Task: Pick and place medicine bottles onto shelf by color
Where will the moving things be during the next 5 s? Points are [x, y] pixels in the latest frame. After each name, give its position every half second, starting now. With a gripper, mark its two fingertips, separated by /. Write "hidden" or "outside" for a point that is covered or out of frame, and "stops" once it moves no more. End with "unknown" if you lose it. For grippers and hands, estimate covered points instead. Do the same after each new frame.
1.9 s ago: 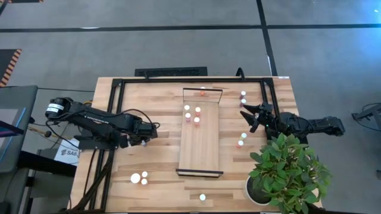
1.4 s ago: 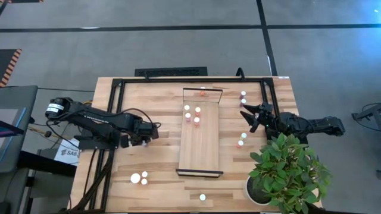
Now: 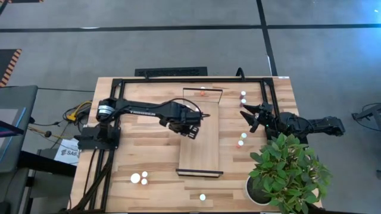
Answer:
robot's left gripper: [180, 129]/[183, 131] [183, 128]/[186, 130] [184, 127]/[187, 128] [184, 125]/[188, 126] [185, 124]/[190, 126] [181, 117]/[190, 121] [155, 120]/[163, 122] [135, 152]/[143, 150] [129, 164]/[142, 163] [125, 172]/[140, 172] [125, 178]/[141, 178]

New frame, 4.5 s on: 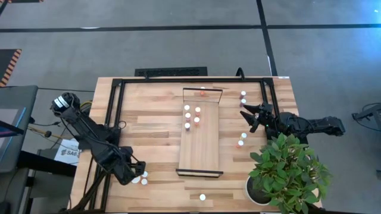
small red bottle: [145, 182] [145, 182] [158, 189] stops
large orange pill bottle: [136, 178] [136, 178] [136, 178] hidden hidden hidden hidden hidden hidden [121, 165] [120, 164]
robot's left gripper: [125, 172]/[140, 172] [125, 178]/[141, 178] [125, 180]/[141, 179] [125, 179]/[141, 178] [129, 179]/[138, 178] [127, 173]/[135, 173] [132, 158]/[138, 159] [140, 164]/[144, 164] [138, 171]/[148, 171] [139, 174]/[151, 175] [144, 174]/[147, 174]

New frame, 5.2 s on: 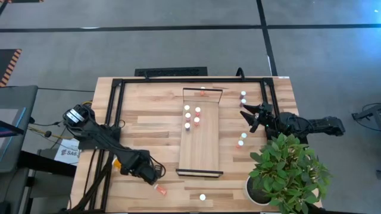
robot's left gripper: [145, 174]/[148, 174] [149, 168]/[152, 168] [154, 158]/[158, 158] [164, 139]/[168, 139] [176, 137]/[179, 137] [184, 140]/[188, 141] [185, 139]/[188, 139] [184, 136]/[189, 137] [181, 134]/[190, 136] [168, 141]/[176, 142] [153, 164]/[159, 163]

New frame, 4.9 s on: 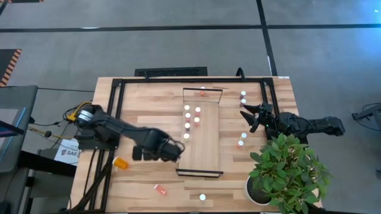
robot's left gripper: [154, 158]/[161, 157] [152, 180]/[157, 176] [155, 188]/[162, 181] [150, 191]/[161, 179] [150, 191]/[162, 178] [155, 194]/[166, 180] [157, 191]/[164, 182] [160, 187]/[162, 185] [159, 183]/[161, 181] [159, 167]/[161, 166] [164, 148]/[166, 148]

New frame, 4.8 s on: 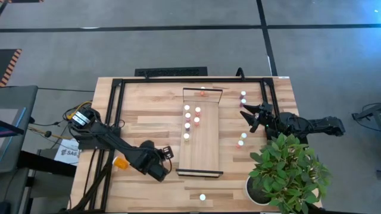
small red bottle: hidden hidden [165, 137] [167, 142] [169, 146] [170, 147] [167, 147] [162, 144] [160, 140] [161, 143] [161, 143]
robot's left gripper: [161, 155]/[163, 154] [165, 139]/[167, 140] [166, 135]/[168, 136] [166, 141]/[168, 142] [170, 143]/[172, 145] [170, 145]/[172, 147] [169, 143]/[171, 145] [162, 143]/[164, 143] [160, 139]/[162, 139] [160, 140]/[165, 141] [158, 145]/[167, 148]

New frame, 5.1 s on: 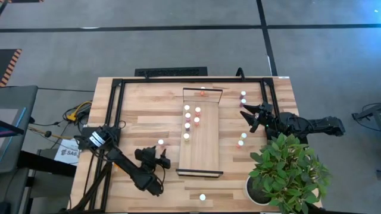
robot's left gripper: [157, 146]/[166, 148] [150, 155]/[160, 157] [149, 153]/[159, 156] [155, 142]/[165, 145] [155, 142]/[165, 140] [157, 145]/[165, 139] [158, 145]/[165, 141] [160, 144]/[163, 142] [163, 147]/[166, 145] [168, 146]/[171, 145] [174, 145]/[177, 144]

